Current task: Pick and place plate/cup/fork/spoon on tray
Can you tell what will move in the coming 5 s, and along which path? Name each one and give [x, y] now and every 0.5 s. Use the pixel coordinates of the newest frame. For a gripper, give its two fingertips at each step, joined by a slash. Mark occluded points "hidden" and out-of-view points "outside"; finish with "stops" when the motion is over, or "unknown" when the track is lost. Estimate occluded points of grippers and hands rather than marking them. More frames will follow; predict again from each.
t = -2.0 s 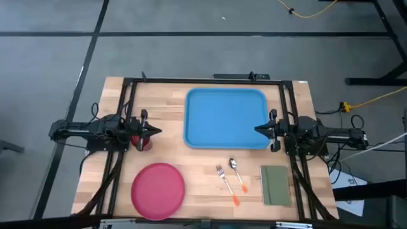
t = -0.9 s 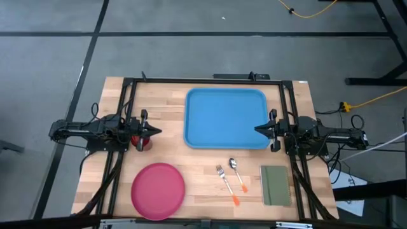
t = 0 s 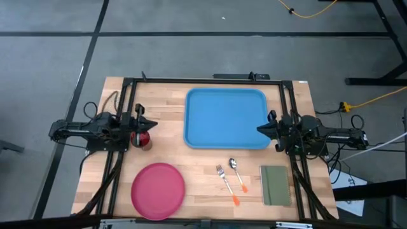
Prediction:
robot's left gripper: [157, 123]/[157, 123] [136, 113]/[136, 113] [162, 118]/[162, 118] [162, 119]/[162, 119] [152, 122]/[152, 125] [144, 127]/[145, 130] [140, 133]/[141, 136] [140, 133]/[142, 136] [142, 132]/[142, 135] [145, 129]/[145, 132] [143, 128]/[143, 131]
robot's right gripper: [258, 129]/[258, 128] [292, 122]/[291, 121] [267, 124]/[266, 122] [263, 126]/[262, 124] [256, 129]/[256, 127] [254, 129]/[254, 128] stops

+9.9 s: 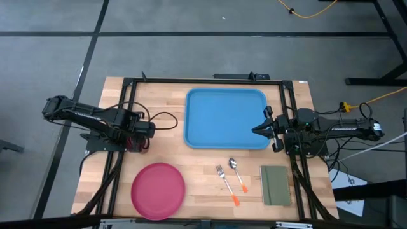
translucent red cup: [138, 141] [148, 138] [196, 96] [205, 90] [199, 95] [198, 100] stops
robot's left gripper: [144, 133]/[144, 137] [151, 129]/[151, 129] [190, 87]/[190, 87] [204, 80]/[204, 80] [198, 88]/[198, 88] [196, 92]/[196, 92] [198, 92]/[198, 94] [199, 86]/[200, 89] [191, 112]/[192, 115] [163, 143]/[163, 146] [152, 155]/[152, 158]

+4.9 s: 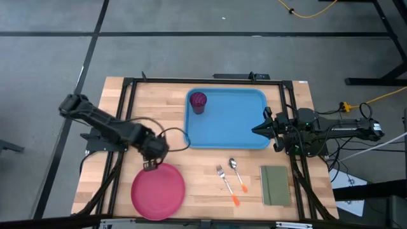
round pink plate: [158, 191] [158, 191] [158, 191] [158, 191] [163, 187] [181, 166] [203, 139] [224, 124] [233, 122] [231, 122] [226, 122]
robot's left gripper: [153, 153]/[154, 156] [150, 162]/[150, 165] [154, 163]/[155, 166] [154, 164]/[154, 167] [159, 160]/[159, 163] [172, 154]/[172, 154] [195, 119]/[195, 119] [216, 100]/[216, 100] [227, 100]/[227, 100] [224, 99]/[224, 100] [221, 96]/[222, 99]
robot's right gripper: [252, 131]/[252, 130] [252, 131]/[252, 130] [252, 131]/[252, 130] [252, 131]/[252, 130] [253, 131]/[252, 129] [253, 131]/[253, 129] [253, 130]/[253, 129] [269, 126]/[269, 124] [272, 131]/[272, 129] [272, 131]/[272, 129] [273, 135]/[272, 133]

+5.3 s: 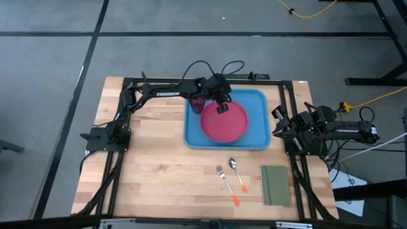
robot's left gripper: [228, 94]/[229, 97] [208, 121]/[208, 124] [200, 126]/[200, 129] [202, 125]/[203, 128] [200, 126]/[201, 129] [173, 123]/[174, 126] [159, 124]/[159, 127] [151, 119]/[153, 122] [164, 124]/[165, 127] stops

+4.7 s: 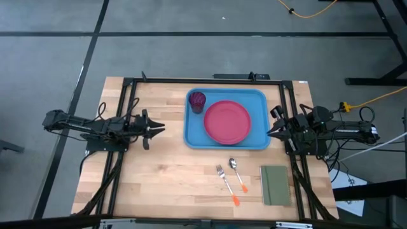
robot's right gripper: [268, 135]/[267, 133] [261, 129]/[260, 127] [235, 137]/[235, 136] [234, 144]/[235, 143] [245, 149]/[246, 148] [241, 167]/[242, 167] [238, 175]/[239, 174] [237, 174]/[238, 173] [237, 172]/[238, 171] [239, 175]/[243, 172] [236, 174]/[240, 171]

